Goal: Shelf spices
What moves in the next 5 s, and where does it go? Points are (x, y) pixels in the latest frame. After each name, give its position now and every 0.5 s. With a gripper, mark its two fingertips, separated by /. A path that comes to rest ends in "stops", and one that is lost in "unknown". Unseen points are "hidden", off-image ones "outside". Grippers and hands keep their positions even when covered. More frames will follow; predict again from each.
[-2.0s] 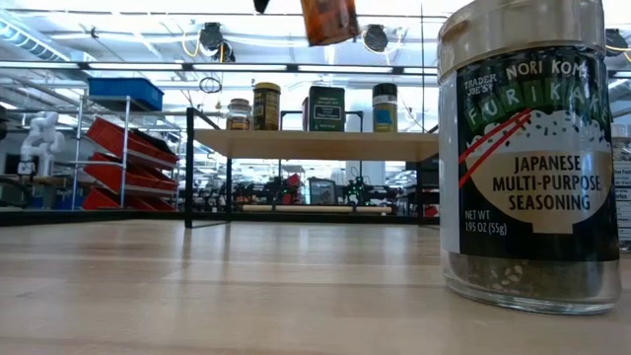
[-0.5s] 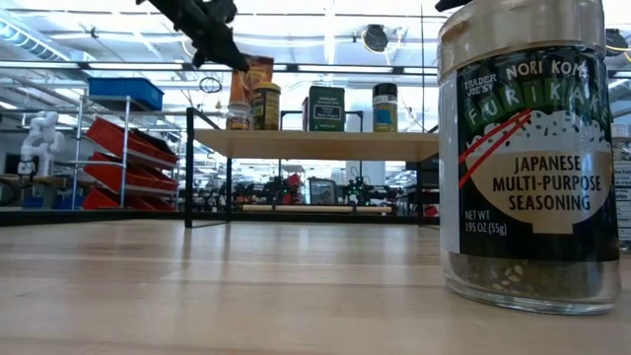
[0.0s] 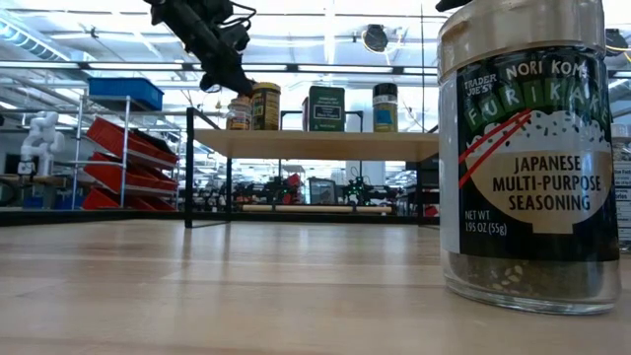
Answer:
robot's left gripper: (250, 94)/(250, 94) (249, 95)/(250, 94) (248, 96)/(249, 95) (252, 103)/(253, 103) (253, 106)/(253, 106) (249, 104)/(249, 103) (249, 103)/(249, 103) (248, 105)/(251, 100) (247, 92)/(251, 83) (249, 89)/(253, 82) (251, 80)/(255, 72)

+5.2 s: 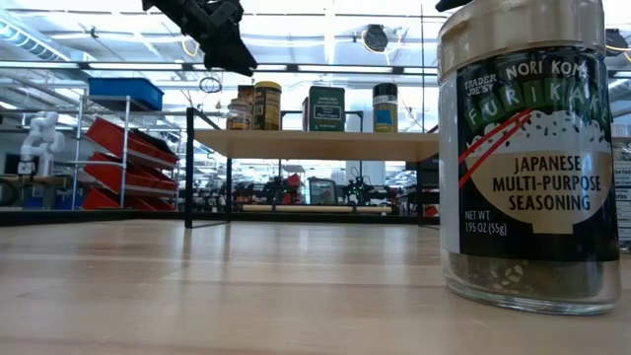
robot's left gripper: (251, 74)/(255, 66) (246, 8)/outside outside outside outside outside outside outside outside outside outside
robot's right gripper: outside/(437, 9) outside outside (614, 12)/(592, 44) outside/(585, 83) outside/(579, 148) (616, 146)/(558, 165) (625, 170)/(564, 184) (623, 166)/(574, 178) (604, 166)/(570, 176) (554, 84)/(525, 106)

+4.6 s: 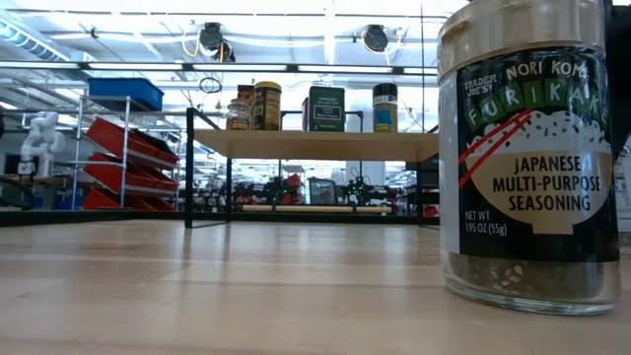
white bagel sesame seasoning jar: (613, 182) hidden (452, 33) (434, 54) (427, 70) (420, 85) (419, 91) (418, 98) stops
robot's right gripper: (604, 164)/(569, 174) (532, 55)/(506, 79) (467, 3)/(453, 21) (444, 37)/(435, 47) (432, 66)/(420, 73) (430, 73)/(414, 78) (424, 76)/(408, 80) (428, 89)/(411, 93) (426, 89)/(408, 94) (427, 89)/(408, 93) (424, 56)/(408, 64)

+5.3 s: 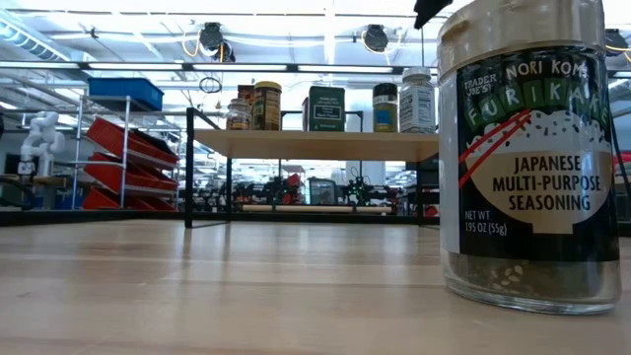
robot's right gripper: (418, 13)/(415, 29) (445, 17)/(458, 28) (419, 97)/(447, 108) (422, 87)/(454, 90) (404, 93)/(439, 98) (398, 99)/(434, 102) (402, 99)/(427, 101) (405, 99)/(424, 100) (405, 101)/(425, 100) (406, 101)/(424, 99) (408, 90)/(424, 90)

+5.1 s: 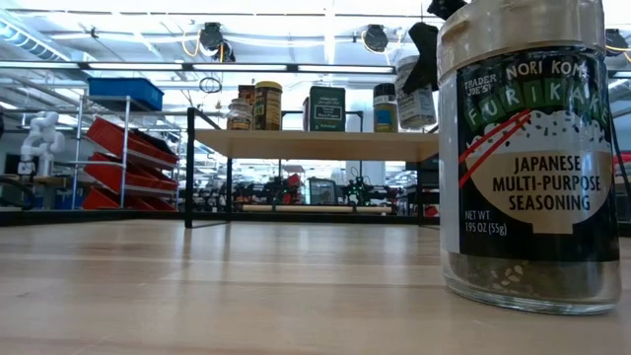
white bagel sesame seasoning jar: (414, 93) (403, 92) (393, 91) (393, 90) (401, 88) (408, 86) (411, 90) (411, 97) (412, 103) stops
robot's right gripper: (407, 88)/(422, 89) (391, 84)/(402, 88) (382, 82)/(389, 88) (393, 73)/(398, 80) (398, 78)/(401, 85) (408, 68)/(406, 78) (414, 88)/(411, 96) (410, 90)/(407, 97) (413, 98)/(410, 104) (414, 104)/(413, 110) (417, 93)/(416, 101)

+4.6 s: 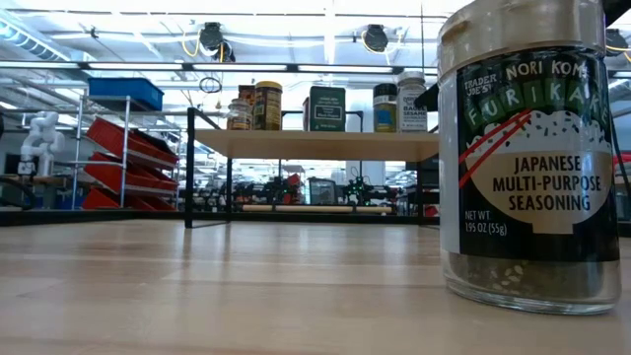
robot's left gripper: outside outside outside outside outside outside (466, 41)/outside (443, 69)/outside (427, 94)/(479, 44) (427, 102)/(481, 58) (427, 102)/(481, 58)
robot's right gripper: (414, 103)/(412, 109) (421, 83)/(420, 92) (456, 15)/(448, 38) outside outside outside/(520, 1) outside/(575, 51) outside/(538, 106) (590, 31)/(490, 126) (549, 19)/(469, 114) (556, 30)/(474, 119)

